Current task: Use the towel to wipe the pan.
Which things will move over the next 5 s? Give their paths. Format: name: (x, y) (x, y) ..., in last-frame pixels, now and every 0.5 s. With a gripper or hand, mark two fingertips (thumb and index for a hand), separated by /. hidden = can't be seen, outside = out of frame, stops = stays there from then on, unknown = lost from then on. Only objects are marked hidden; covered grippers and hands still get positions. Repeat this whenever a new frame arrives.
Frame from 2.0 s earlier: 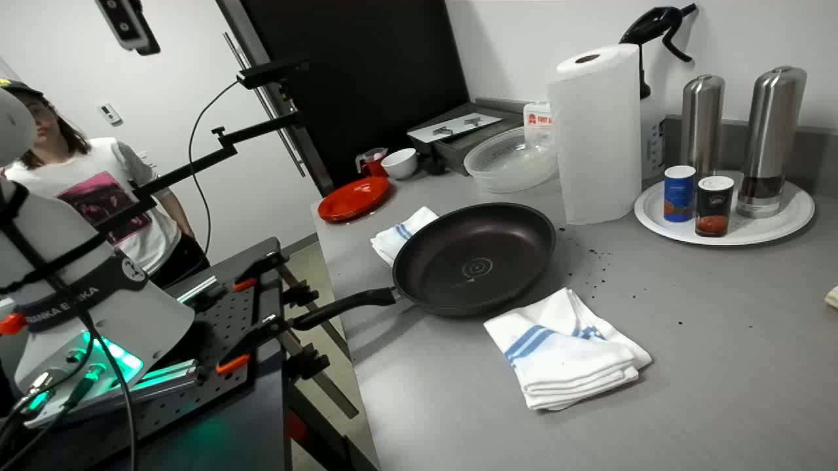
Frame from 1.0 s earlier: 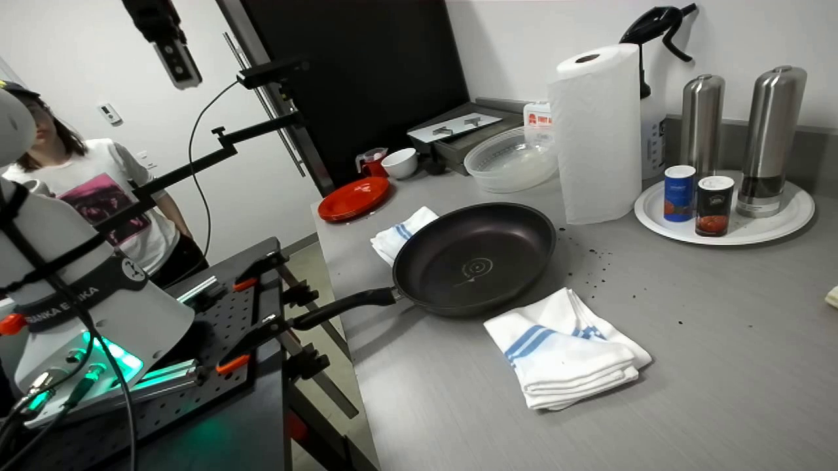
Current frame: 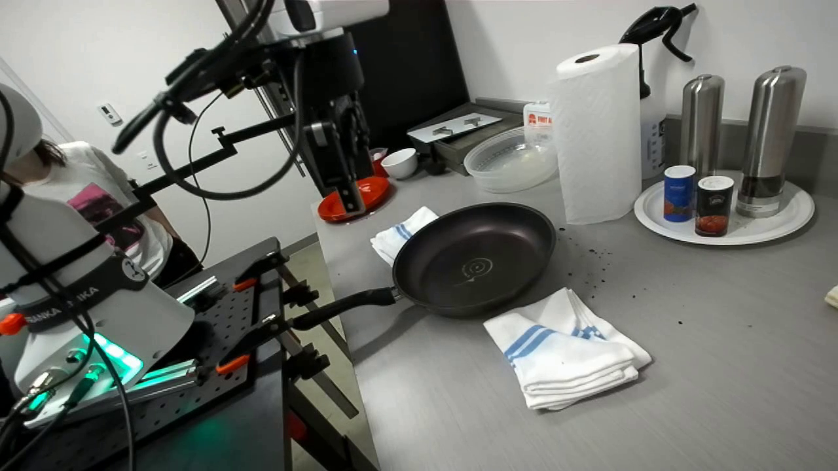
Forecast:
gripper: (360, 213)/(370, 179) (454, 241)/(462, 196) (537, 285)/(542, 232) (559, 327)/(568, 273) (552, 349)/(568, 297) (539, 355)/(559, 308) (538, 367)/(559, 321) (547, 370)/(566, 326) (558, 367)/(569, 339) (561, 364)/(569, 347) (558, 371)/(573, 333)

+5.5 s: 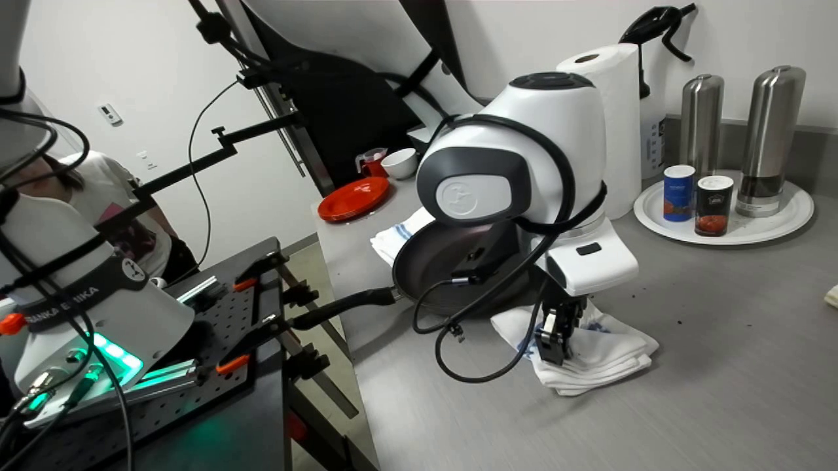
white towel with blue stripes: (576, 343) (574, 338) (580, 340) (580, 339) (581, 329) (582, 314) (565, 292) (500, 248) (468, 255) (461, 279) (470, 284)
human hand: outside outside outside outside outside outside outside (141, 229)/(153, 234) (160, 237)/(172, 242) (181, 246)/(192, 250) (186, 248)/(198, 252)
gripper: (564, 361)/(569, 348) (566, 355)/(566, 354) (566, 360)/(576, 335) (569, 353)/(574, 340) (571, 349)/(573, 344) (569, 338)/(571, 334) (574, 287)/(574, 282) (510, 236)/(510, 232) (462, 247)/(462, 245) (471, 291)/(470, 289) (483, 292)/(482, 290)

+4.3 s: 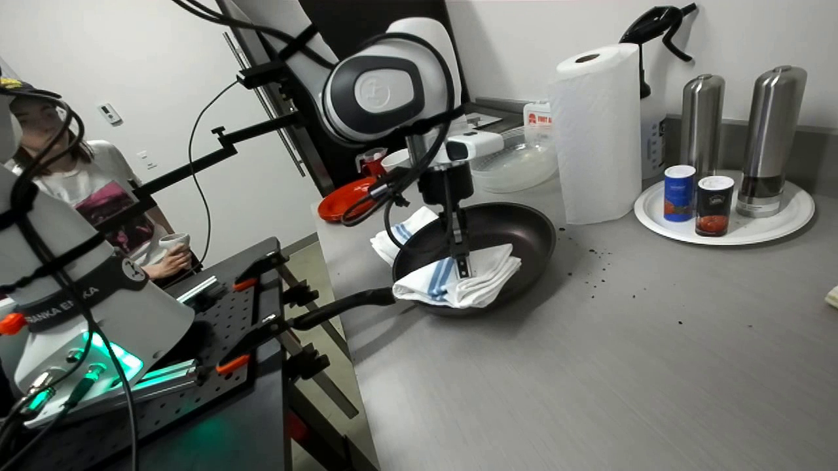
white towel with blue stripes: (458, 277) (467, 283) (476, 287) (483, 289) (481, 280) (471, 263) (460, 249) (452, 238) (457, 231) (466, 225) (480, 229)
human hand: (179, 246)/(190, 250) (185, 247)/(196, 251) (190, 251)/(202, 254) (199, 257)/(210, 255) (212, 244)/(222, 241) (216, 241)/(227, 237) (218, 232)/(228, 228) (207, 226)/(216, 221) outside outside outside
gripper: (467, 278)/(466, 276) (479, 294)/(478, 292) (490, 295)/(489, 293) (498, 302)/(497, 301) (491, 291)/(490, 289) (475, 268)/(475, 266) (464, 256)/(464, 254) (456, 245)/(457, 243) (459, 228)/(459, 225) (466, 208)/(466, 205) (483, 227)/(483, 223)

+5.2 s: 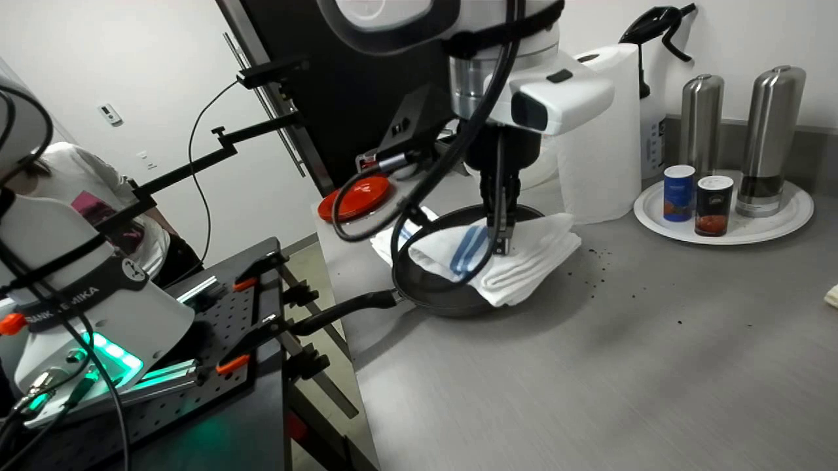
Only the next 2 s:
white towel with blue stripes: (498, 255) (517, 310) (534, 347) (552, 369) (555, 382)
gripper: (500, 256)/(500, 251) (520, 325)/(520, 319) (534, 346)/(534, 340) (550, 370)/(550, 363) (552, 393)/(552, 363)

